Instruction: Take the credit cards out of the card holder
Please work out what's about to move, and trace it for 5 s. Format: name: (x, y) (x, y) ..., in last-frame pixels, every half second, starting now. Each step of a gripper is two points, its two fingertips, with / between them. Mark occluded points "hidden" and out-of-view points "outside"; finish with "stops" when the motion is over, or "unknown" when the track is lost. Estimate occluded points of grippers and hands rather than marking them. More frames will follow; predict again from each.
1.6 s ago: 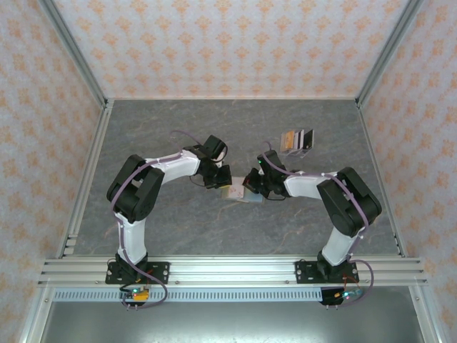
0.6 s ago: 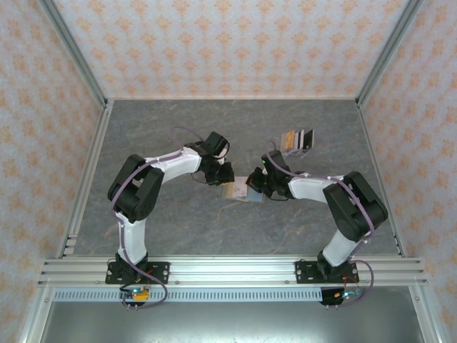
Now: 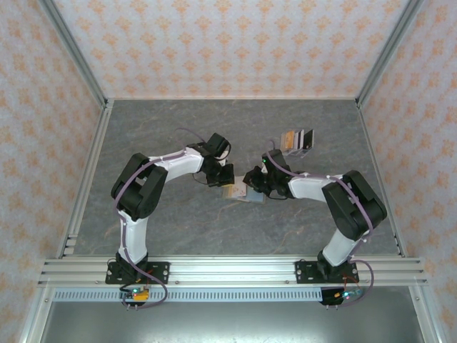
pale pink card: (239, 186) (242, 183) (245, 180) (248, 175) (245, 158) (244, 153) (243, 152) (244, 148) (243, 145) (256, 140) (285, 139)
robot's left gripper: (231, 185)/(232, 184) (231, 184)/(232, 184) (230, 184)/(234, 184) (225, 171)/(236, 166) (236, 161)/(242, 154) (240, 155)/(242, 152) (233, 157)/(239, 151) (239, 150)/(240, 150) (240, 148)/(241, 147) (227, 157)/(236, 147) (199, 171)/(218, 160)
robot's right gripper: (244, 181)/(246, 182) (244, 183)/(245, 184) (252, 176)/(252, 176) (254, 171)/(254, 171) (254, 155)/(254, 155) (252, 149)/(252, 149) (252, 149)/(252, 149) (251, 145)/(251, 146) (249, 143)/(250, 145) (255, 141)/(255, 141) (300, 129)/(300, 129)

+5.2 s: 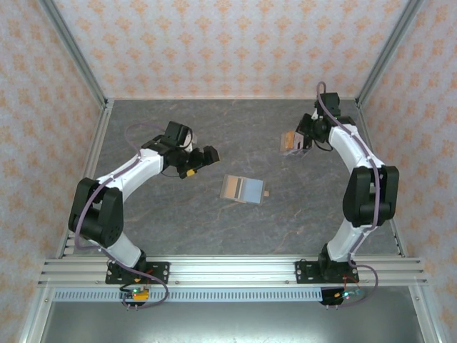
robot's left gripper: (197, 171)/(217, 161) (196, 170)/(216, 161) (196, 171)/(216, 161) (196, 171)/(216, 161) (196, 171)/(216, 161) (196, 171)/(216, 161) (196, 171)/(216, 162) (196, 171)/(216, 162) (193, 171)/(214, 161) (185, 173)/(206, 163) (185, 173)/(206, 164)
robot's right gripper: (303, 129)/(303, 129) (305, 132)/(305, 132) (303, 132)/(306, 133) (302, 131)/(308, 133) (302, 137)/(308, 139) (305, 137)/(305, 137) (306, 140)/(307, 140) (305, 137)/(311, 139) (293, 134)/(303, 139) (240, 178)/(251, 180) (239, 186)/(248, 187)

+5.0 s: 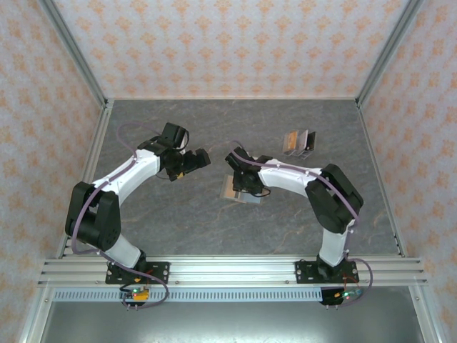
card holder with clear sleeves: (242, 189) (242, 189) (241, 189) (241, 189) (241, 189) (236, 188) (228, 187) (221, 186) stops
orange card: (233, 187) (233, 187) (233, 187) (233, 187) (233, 186) (231, 185) (228, 185) (225, 184) stops
black card: hidden hidden hidden hidden (230, 186) (225, 186) (218, 186) (211, 186) stops
robot's left gripper: (185, 173)/(206, 164) (194, 178)/(209, 171) (218, 190)/(227, 186) (225, 192)/(232, 189) (229, 191)/(233, 190) (219, 186)/(220, 185) (216, 183)/(228, 179) (215, 179)/(228, 174) (206, 181)/(214, 177) (210, 183)/(216, 179) (214, 183)/(220, 179)
robot's right gripper: (239, 186)/(248, 187) (243, 188)/(250, 189) (244, 188)/(250, 189) (244, 188)/(250, 189) (244, 187)/(250, 189) (244, 172)/(258, 177) (250, 170)/(265, 175) (244, 171)/(256, 174) (231, 179)/(235, 180) stops

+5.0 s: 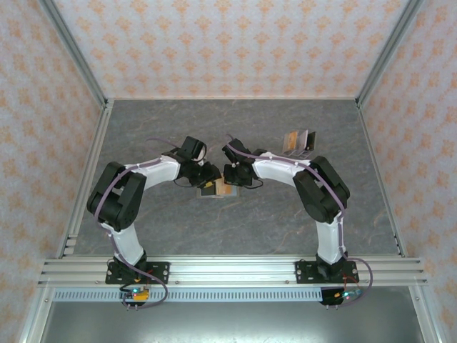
orange card: (224, 184) (224, 184) (224, 184) (224, 183) (224, 180) (225, 169) (227, 157) (229, 152) (244, 148) (276, 143) (291, 141)
robot's left gripper: (214, 183)/(220, 179) (217, 184)/(223, 180) (219, 183)/(222, 181) (219, 182)/(221, 181) (217, 182)/(218, 181) (203, 169)/(203, 169) (218, 157)/(218, 157) (225, 151)/(225, 151) (217, 156)/(225, 150) (175, 166)/(199, 158) (167, 167)/(192, 160)
robot's right gripper: (229, 181)/(232, 182) (229, 181)/(232, 182) (230, 181)/(233, 181) (230, 180)/(233, 181) (231, 180)/(233, 181) (229, 168)/(238, 170) (227, 152)/(240, 157) (229, 148)/(234, 152) (238, 148)/(238, 148) (285, 132)/(285, 132) (296, 132)/(296, 132)

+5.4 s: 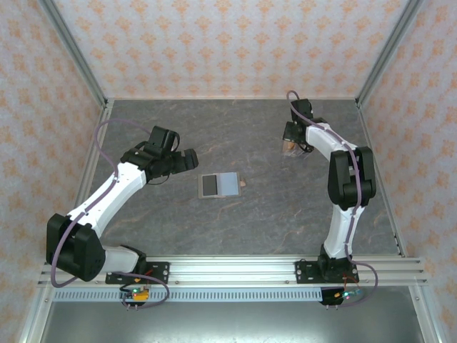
robot's left gripper: (167, 167)/(192, 161) (169, 168)/(193, 162) (168, 171)/(193, 163) (164, 180)/(188, 171) (171, 183)/(192, 174) (191, 184)/(201, 180) (200, 185)/(205, 183) (201, 186)/(205, 184) (203, 186)/(205, 185) (203, 183)/(207, 181) (206, 183)/(209, 182)
robot's right gripper: (295, 135)/(295, 135) (290, 134)/(300, 136) (256, 136)/(270, 139) (215, 179)/(223, 180) (216, 183)/(220, 183) (218, 182)/(220, 183) (218, 183)/(220, 183) (218, 183)/(220, 183) (218, 182)/(221, 183) (221, 179)/(225, 181) (217, 177)/(222, 179)

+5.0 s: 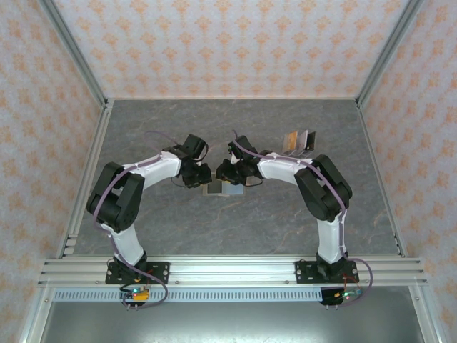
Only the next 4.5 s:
black card: (214, 184) (214, 184) (216, 183) (217, 183) (217, 182) (219, 182) (220, 181) (222, 181) stops
robot's left gripper: (206, 183)/(209, 182) (207, 184)/(210, 183) (209, 184)/(212, 183) (209, 184)/(212, 183) (210, 184)/(211, 183) (209, 185)/(212, 184) (211, 184)/(213, 183) (215, 181)/(217, 181) stops
robot's right gripper: (217, 177)/(222, 179) (218, 178)/(223, 180) (219, 180)/(224, 182) (220, 180)/(224, 181) (223, 180)/(224, 180) (227, 178)/(228, 179) (228, 178)/(228, 179) (228, 178)/(229, 178) stops

